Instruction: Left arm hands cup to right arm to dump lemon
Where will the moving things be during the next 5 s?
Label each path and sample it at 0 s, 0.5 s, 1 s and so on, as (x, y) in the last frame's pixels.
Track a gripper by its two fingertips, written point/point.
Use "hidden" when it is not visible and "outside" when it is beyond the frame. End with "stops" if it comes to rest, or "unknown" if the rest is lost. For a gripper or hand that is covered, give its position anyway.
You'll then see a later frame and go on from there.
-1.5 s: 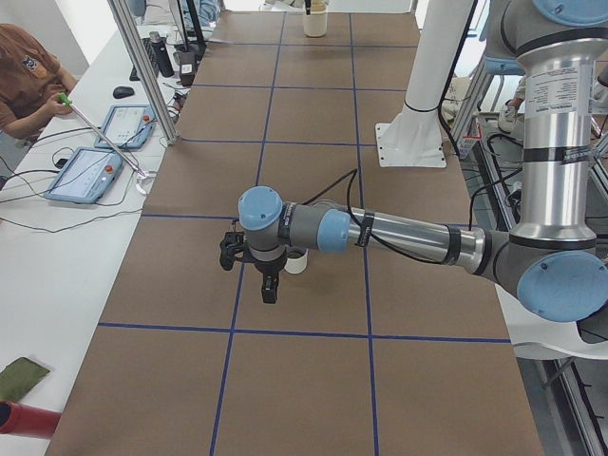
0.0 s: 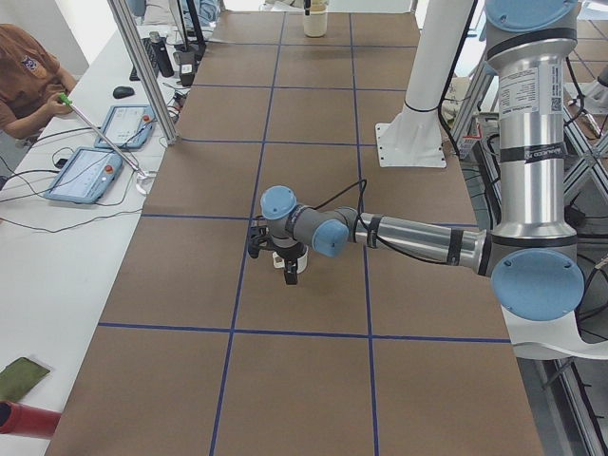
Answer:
white mug: (295, 260) (295, 260) (295, 260) (295, 260) (290, 239) (284, 216) (279, 190) (273, 160) (268, 130) (265, 113) (264, 106)
robot's left gripper: (294, 281)/(296, 255) (297, 276)/(298, 251) (294, 274)/(295, 253) (291, 269)/(292, 256) (294, 253)/(294, 252) (291, 219)/(291, 218) (274, 184)/(274, 183) (274, 152)/(274, 151) (272, 125)/(272, 124) (264, 107)/(263, 106) (261, 97)/(261, 97)
robot's right gripper: (309, 18)/(307, 12) (309, 18)/(307, 12) (309, 18)/(307, 12) (309, 18)/(307, 12) (309, 18)/(307, 12) (307, 18)/(304, 13) (300, 22)/(294, 19) (298, 29)/(288, 25) (294, 43)/(283, 40) (290, 57)/(279, 53) (298, 79)/(287, 72)

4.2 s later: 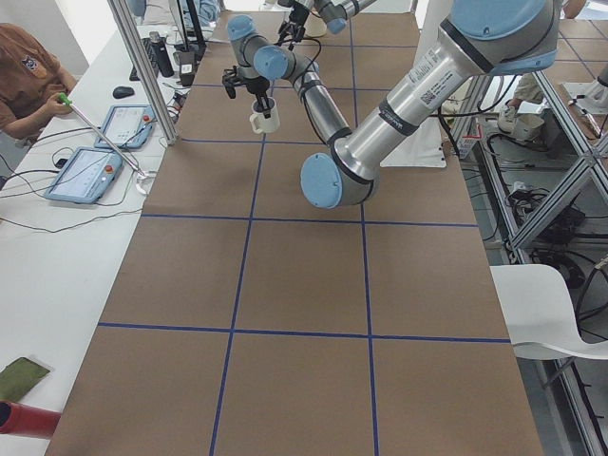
white mug: (265, 117) (264, 110) (263, 103) (262, 97) (265, 94) (269, 92) (272, 90) (275, 89) (278, 88) stops
robot's left gripper: (268, 117)/(268, 117) (263, 101)/(263, 101) (259, 98)/(259, 97) (265, 95)/(265, 95) (273, 92)/(273, 92) (276, 89)/(276, 89) (277, 88)/(277, 87) (280, 87)/(279, 87) (280, 86)/(280, 85) (283, 84)/(283, 84) (286, 84)/(285, 83)
robot's right gripper: (291, 52)/(280, 48) (291, 65)/(280, 60) (304, 86)/(293, 79) (305, 91)/(294, 83) (299, 94)/(290, 84) (295, 91)/(286, 81) (292, 91)/(284, 80) (291, 90)/(283, 78) stops

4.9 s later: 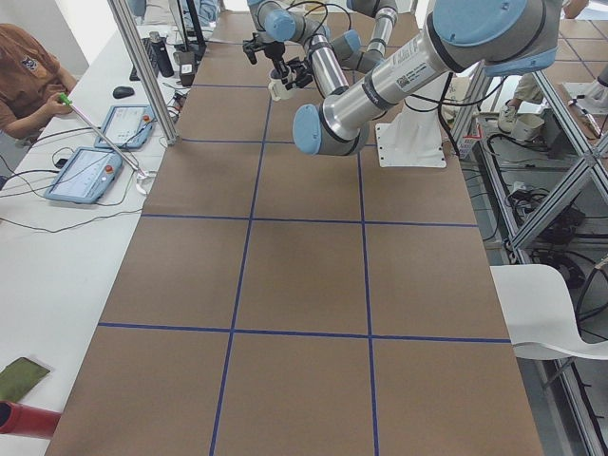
white mug: (281, 85) (282, 85) (282, 84) (282, 83) (281, 82) (275, 75) (267, 67) hidden hidden hidden hidden
robot's left gripper: (286, 84)/(285, 83) (286, 83)/(286, 83) (287, 83)/(286, 82) (288, 82)/(286, 80) (290, 81)/(284, 71) (286, 79)/(278, 65) stops
robot's right gripper: (287, 89)/(280, 77) (286, 90)/(280, 79) (286, 90)/(279, 78) (285, 90)/(279, 80) (284, 89)/(278, 78) (277, 82)/(272, 71) (264, 68)/(261, 57) (258, 58)/(256, 48) (258, 40)/(257, 31) (273, 23)/(274, 14) (290, 9)/(291, 4)

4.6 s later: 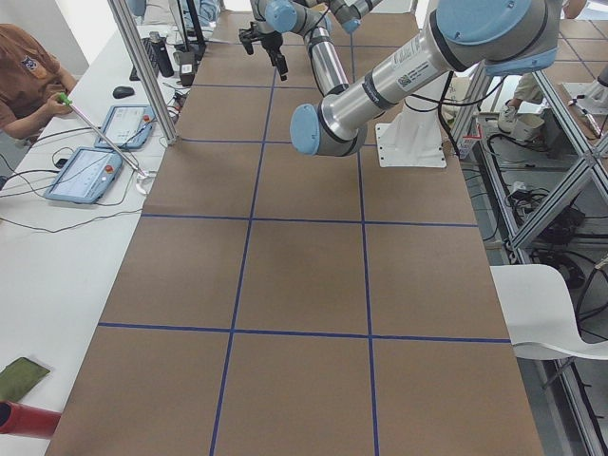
robot's right gripper: (280, 19)/(280, 11) (293, 6)/(294, 3) outside outside/(310, 3) outside/(314, 5) outside/(316, 7) outside/(314, 7) stops

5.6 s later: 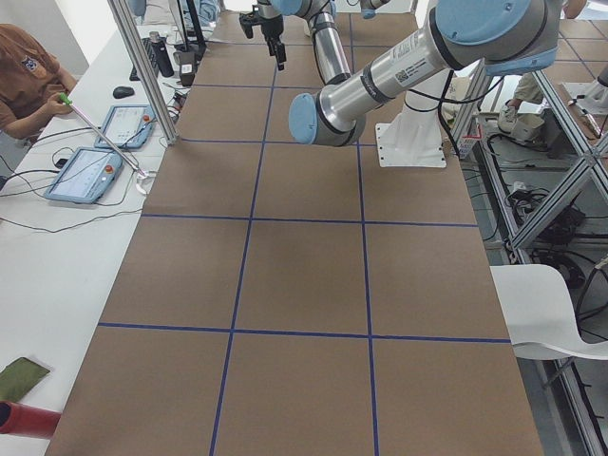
robot's left gripper: (281, 71)/(274, 57) (281, 70)/(274, 57) (281, 70)/(273, 57) (280, 71)/(273, 58) (280, 73)/(272, 60) (280, 77)/(272, 64) (279, 82)/(272, 69) (275, 84)/(268, 70) (269, 84)/(262, 69) (265, 84)/(259, 69) (260, 85)/(256, 70)
robot's right gripper: outside/(316, 4) outside/(317, 4) outside/(316, 3) outside/(314, 0) outside outside outside outside/(280, 5) (263, 19)/(265, 22) (260, 44)/(260, 43) (264, 73)/(263, 67)

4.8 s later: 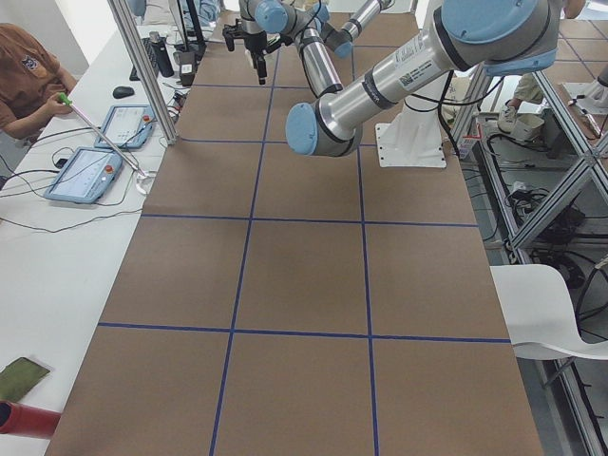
white mug: (256, 53) (266, 71) (273, 82) (277, 87) stops
robot's left gripper: (262, 85)/(257, 70) (258, 85)/(254, 71) (259, 85)/(254, 72) (272, 81)/(265, 70) (277, 83)/(271, 72) (276, 88)/(271, 79) (279, 91)/(275, 82) (280, 86)/(277, 78) (283, 89)/(279, 81) stops
robot's right gripper: (261, 62)/(261, 58) (269, 82)/(268, 74) (276, 91)/(274, 81) (278, 95)/(276, 85) stops

